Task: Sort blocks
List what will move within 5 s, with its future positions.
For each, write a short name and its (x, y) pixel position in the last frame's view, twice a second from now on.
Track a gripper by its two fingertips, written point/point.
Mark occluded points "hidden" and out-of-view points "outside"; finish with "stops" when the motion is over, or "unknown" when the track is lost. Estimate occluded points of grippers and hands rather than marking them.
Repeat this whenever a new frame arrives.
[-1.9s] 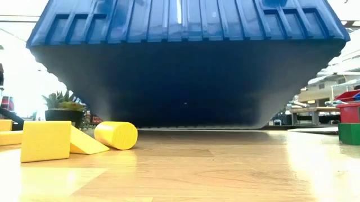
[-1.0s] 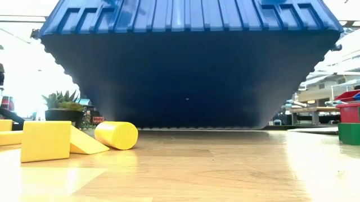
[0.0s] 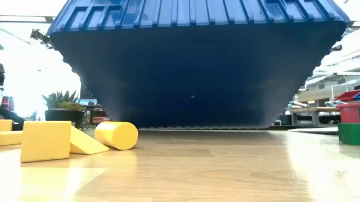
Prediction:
blue plastic bin: (196, 47) (193, 56) (193, 69) (194, 76) (195, 78) stops
left gripper: outside outside (117, 31)/(119, 30) (114, 44)/(117, 42) outside (152, 9)/(154, 4) (154, 43)/(159, 40) (156, 57)/(165, 55) (158, 65)/(171, 64) (160, 89)/(174, 88) (157, 109)/(171, 108)
right gripper: outside outside (291, 26)/(288, 26) (298, 40)/(294, 39) outside (225, 27)/(231, 30) (223, 64)/(231, 66) (226, 70)/(234, 72) (228, 44)/(236, 46) (222, 19)/(229, 22) (222, 18)/(228, 21)

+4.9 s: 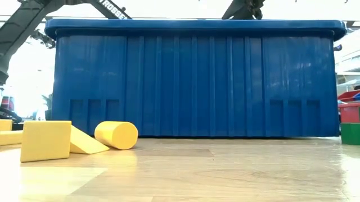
left gripper: (157, 107)/(172, 105) (156, 120)/(170, 118) (157, 125)/(168, 123) (156, 117)/(168, 116) (154, 113)/(168, 112) (154, 124)/(167, 123) (154, 115)/(166, 114) (153, 93)/(166, 92) (151, 94)/(165, 93) (145, 107)/(158, 105) (141, 118)/(152, 117)
right gripper: (222, 19)/(229, 21) (221, 15)/(227, 20) (221, 15)/(227, 20) (221, 15)/(227, 20) (221, 21)/(227, 25) (219, 24)/(226, 28) (217, 22)/(224, 26) stops

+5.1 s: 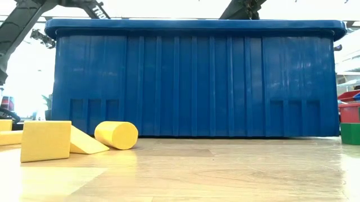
yellow cube block: hidden hidden hidden hidden (29, 83) (58, 117) (79, 132) (83, 134) stops
left gripper: (141, 121)/(151, 119) (142, 81)/(151, 80) (118, 7)/(124, 3) outside (30, 91)/(34, 88) (27, 92)/(40, 92) outside outside (171, 25)/(181, 21) (177, 77)/(190, 74) (177, 117)/(189, 115)

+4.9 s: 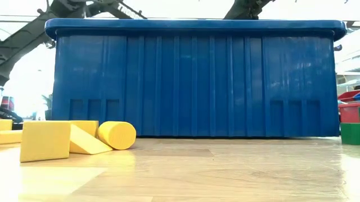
long yellow block: hidden hidden hidden hidden hidden hidden hidden hidden (43, 103) (52, 114) (58, 119)
left gripper: (177, 115)/(190, 113) (177, 125)/(187, 123) (180, 115)/(188, 114) (181, 81)/(187, 80) (177, 48)/(183, 47) outside outside outside (42, 105)/(44, 101) (53, 103)/(50, 101) (64, 101)/(58, 100)
right gripper: (219, 26)/(226, 30) (219, 26)/(226, 30) (219, 26)/(226, 30) (220, 26)/(226, 30) (221, 24)/(227, 28) (221, 18)/(227, 22) (223, 7)/(223, 17) (225, 5)/(223, 16) stops

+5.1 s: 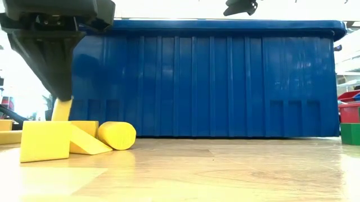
left gripper: (66, 101)/(60, 99) (78, 102)/(57, 96) outside outside (180, 50)/(192, 49) (188, 76)/(201, 74) (195, 104)/(207, 102) (197, 123)/(208, 121) (195, 123)/(205, 121) (193, 118)/(201, 116) (184, 87)/(191, 85)
right gripper: (226, 4)/(223, 15) (226, 4)/(223, 15) (223, 6)/(221, 14) (222, 5)/(221, 13) (221, 4)/(221, 12) (220, 10)/(221, 16) (220, 15)/(222, 20) (221, 16)/(223, 21) (222, 16)/(223, 21) (222, 16)/(223, 21) (225, 18)/(227, 23)

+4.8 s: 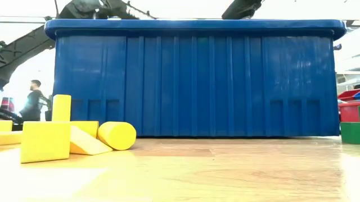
yellow triangular block: hidden hidden hidden hidden (11, 35) (8, 97) (9, 127) (9, 131) stops
left gripper: (191, 115)/(199, 113) (174, 45)/(179, 43) (164, 3)/(168, 1) outside (21, 42)/(25, 38) (18, 103)/(24, 99) (3, 108)/(10, 105) outside (156, 15)/(168, 8) (184, 43)/(197, 38) (193, 76)/(206, 73)
right gripper: (222, 16)/(223, 21) (229, 21)/(232, 25) (233, 24)/(237, 27) (230, 22)/(234, 25) (226, 19)/(230, 22) (226, 19)/(229, 22) (226, 19)/(229, 22) (224, 19)/(228, 23) (226, 26)/(231, 29) (227, 32)/(234, 36) (229, 37)/(236, 40)

